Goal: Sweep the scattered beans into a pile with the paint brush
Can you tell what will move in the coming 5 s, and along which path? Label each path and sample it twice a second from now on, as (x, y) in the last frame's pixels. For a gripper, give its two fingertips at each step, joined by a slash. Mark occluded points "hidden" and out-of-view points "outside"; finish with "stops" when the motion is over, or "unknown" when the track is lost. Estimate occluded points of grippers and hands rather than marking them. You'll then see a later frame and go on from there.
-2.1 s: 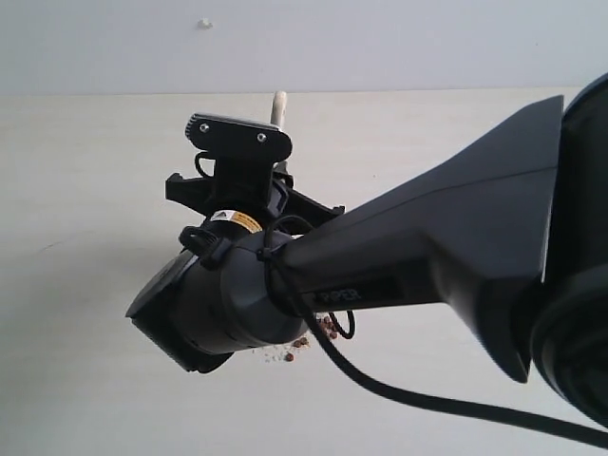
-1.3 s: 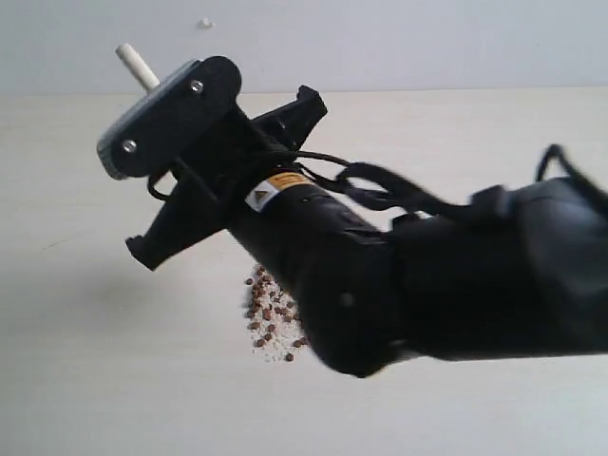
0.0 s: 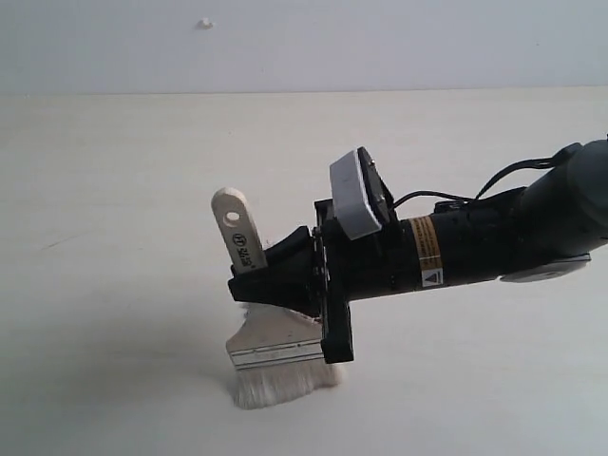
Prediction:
wooden paint brush: (271, 318) (272, 276) (267, 233) (229, 226) (203, 231) (216, 251) (288, 214) (386, 235) (379, 266) (356, 236) (334, 208)
brown beans and white grains: (288, 299) (287, 291) (286, 282) stops
robot's right gripper: (228, 288)/(230, 277) (250, 240)/(253, 232) (238, 203)/(241, 196) (178, 117)/(187, 115) (177, 178)/(190, 175) (205, 198)/(217, 196) (242, 122)/(255, 121) (383, 211)/(396, 211) (367, 215)/(380, 215) (317, 189)/(330, 190) (331, 157)/(344, 157)

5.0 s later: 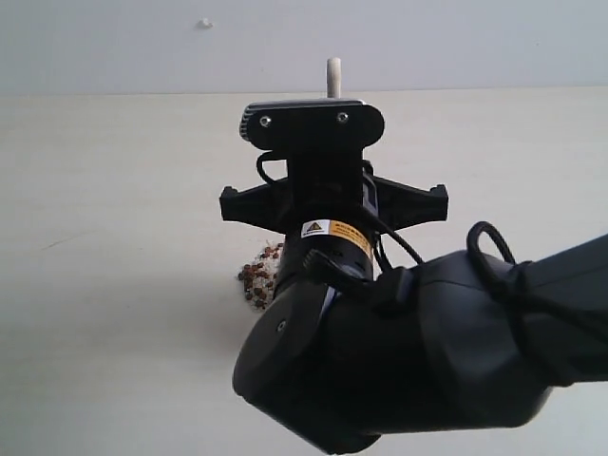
wooden paint brush: (334, 207) (330, 217) (326, 226) (397, 138) (549, 105) (574, 85) (514, 195) (451, 301) (453, 273) (423, 296) (417, 304)
robot's right gripper: (329, 156)/(343, 156) (340, 179)/(353, 178) (323, 170)/(336, 169) (354, 56)/(370, 51) (510, 56)/(525, 48) (532, 81)/(538, 69) (447, 135)/(448, 123) (391, 232)/(401, 233) (425, 214)/(432, 217) (376, 237)/(380, 243) (378, 248)/(382, 253)

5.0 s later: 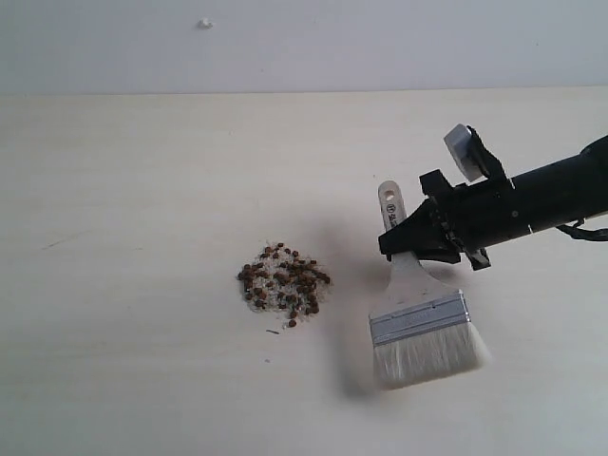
wooden paint brush: (417, 304) (420, 309) (399, 312) (394, 317) stops
robot's right gripper: (378, 248)/(382, 253) (385, 254)/(390, 259) (362, 261)/(368, 265) (366, 243)/(385, 255) (415, 172)/(434, 175) (509, 86)/(509, 86) (526, 83)/(526, 83) (554, 61)/(554, 61) outside outside outside

